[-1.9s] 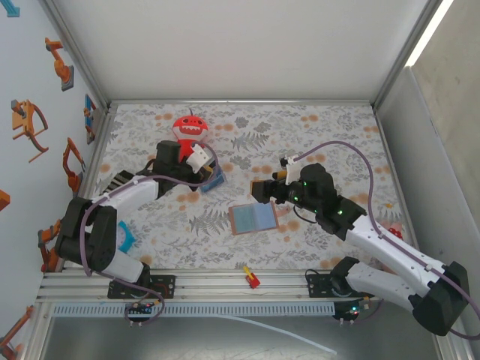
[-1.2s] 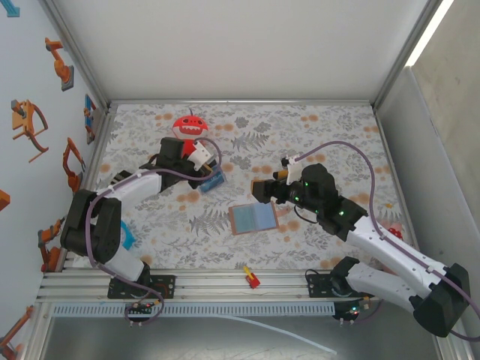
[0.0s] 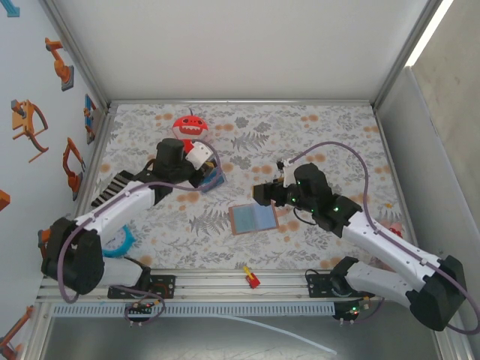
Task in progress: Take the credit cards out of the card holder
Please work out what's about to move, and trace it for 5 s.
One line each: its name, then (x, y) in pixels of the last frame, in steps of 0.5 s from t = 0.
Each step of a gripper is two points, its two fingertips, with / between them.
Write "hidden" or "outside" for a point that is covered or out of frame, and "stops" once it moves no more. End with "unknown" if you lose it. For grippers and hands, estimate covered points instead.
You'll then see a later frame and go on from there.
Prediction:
robot's left gripper: (208, 162)/(211, 165) (190, 171)/(205, 176) (170, 189)/(195, 188) (162, 195)/(187, 190) (162, 196)/(187, 192) (161, 197)/(187, 193) (161, 196)/(186, 191) (165, 192)/(191, 189) (175, 188)/(202, 188) (198, 190)/(225, 196) (204, 201)/(230, 209)
robot's right gripper: (255, 187)/(273, 182) (254, 197)/(271, 193) (243, 214)/(256, 208) (236, 222)/(249, 215) (235, 226)/(248, 218) (237, 225)/(247, 220) (239, 223)/(246, 220) (241, 218)/(247, 215) (247, 216)/(253, 213) (263, 216)/(269, 215) (271, 213)/(277, 213)

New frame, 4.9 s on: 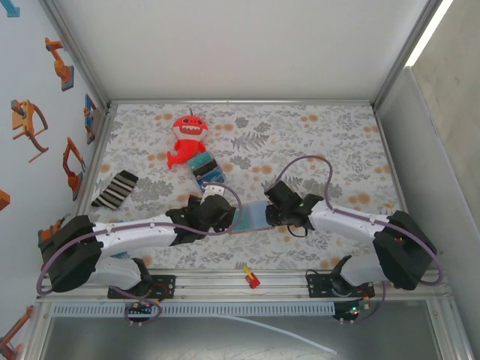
robot's left gripper: (203, 199)/(229, 206) (204, 209)/(228, 217) stops
robot's right gripper: (271, 215)/(277, 215) (266, 214)/(270, 214) (251, 214)/(254, 214) (245, 215)/(248, 215) (245, 217)/(249, 217) (246, 219)/(249, 219) (247, 219)/(250, 219) (245, 219)/(248, 219) (247, 218)/(247, 218) stops

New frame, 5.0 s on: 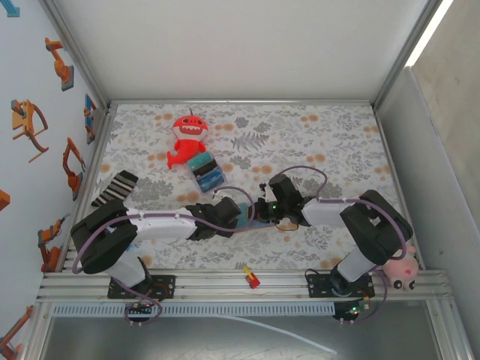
teal credit card: (241, 216) (241, 216) (243, 216) (245, 215) (247, 213) (248, 213) (250, 211) (251, 210) (249, 210) (246, 210) (244, 212)
robot's left gripper: (206, 211)/(230, 220) (206, 211)/(230, 220) (206, 211)/(230, 220) (215, 200)/(239, 211) (217, 202)/(240, 213) (217, 202)/(240, 213) (217, 202)/(240, 213) (215, 202)/(238, 213) (209, 185)/(234, 193) (222, 187)/(238, 200) (240, 209)/(241, 210)
robot's right gripper: (248, 215)/(248, 215) (251, 215)/(251, 215) (256, 216)/(256, 216) (256, 215)/(256, 215) (256, 213)/(256, 213) (252, 212)/(255, 213) (252, 212)/(252, 213) (260, 209)/(260, 209) (263, 202)/(263, 202) (250, 203)/(250, 203) (249, 211)/(249, 211)

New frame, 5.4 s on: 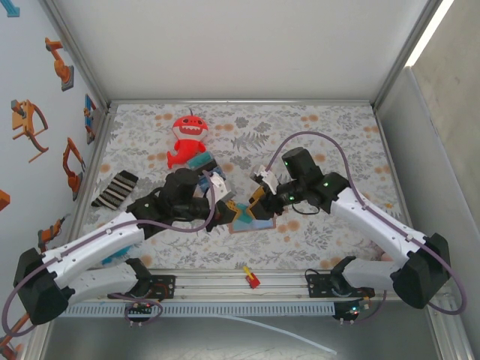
teal credit card: (243, 212) (227, 195) (227, 182) (229, 187) (232, 191) (233, 198) (233, 201) (225, 186) (207, 166) (200, 159) (199, 159)
robot's left gripper: (240, 211)/(240, 211) (221, 195)/(222, 195) (221, 184)/(221, 184) (217, 182)/(221, 186) (205, 173)/(215, 183) (222, 180)/(228, 188) (227, 193)/(229, 196) (223, 186)/(223, 186) (204, 160)/(204, 160) (199, 154)/(199, 154) (198, 154)/(198, 155)
robot's right gripper: (247, 211)/(250, 202) (246, 196)/(252, 190) (237, 186)/(240, 181) (236, 185)/(236, 185) (240, 192)/(240, 192) (241, 201)/(241, 201) (241, 202)/(241, 202) (240, 203)/(244, 195) (248, 194)/(258, 186) (257, 188)/(269, 183) (259, 186)/(272, 182)

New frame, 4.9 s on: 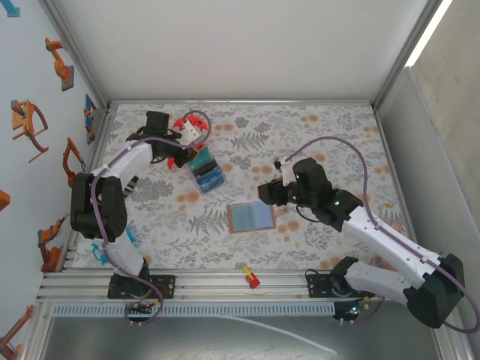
robot's left gripper: (197, 154)/(197, 154) (197, 156)/(198, 158) (191, 144)/(199, 153) (175, 159)/(200, 171) (138, 181)/(167, 176) (137, 183)/(166, 177) (138, 183)/(167, 178) (140, 182)/(168, 177) (140, 180)/(169, 175) (145, 176)/(173, 173) (160, 174)/(190, 176)
robot's right gripper: (260, 188)/(272, 183) (258, 185)/(270, 180) (260, 188)/(271, 184) (251, 207)/(261, 203) (234, 219)/(243, 214) (234, 226)/(245, 220) (233, 227)/(245, 221) (235, 226)/(245, 221) (241, 222)/(245, 219) (247, 216)/(253, 213) (259, 218)/(267, 215)

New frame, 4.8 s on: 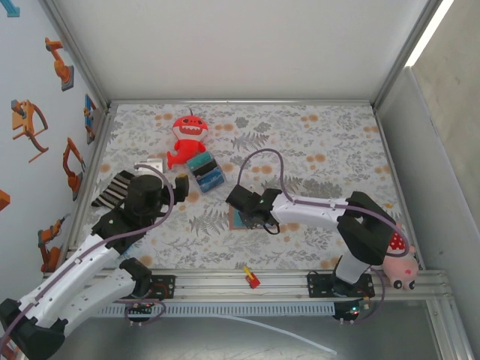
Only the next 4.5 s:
robot's left gripper: (151, 175)/(181, 174) (171, 174)/(200, 178) (178, 177)/(206, 183) (201, 193)/(226, 204) (217, 202)/(240, 213) stops
robot's right gripper: (252, 217)/(259, 213) (263, 220)/(271, 217) (271, 214)/(279, 212) (276, 205)/(280, 205) (267, 212)/(270, 212) (259, 212)/(261, 212) (254, 215)/(258, 215) (254, 217)/(258, 217) stops

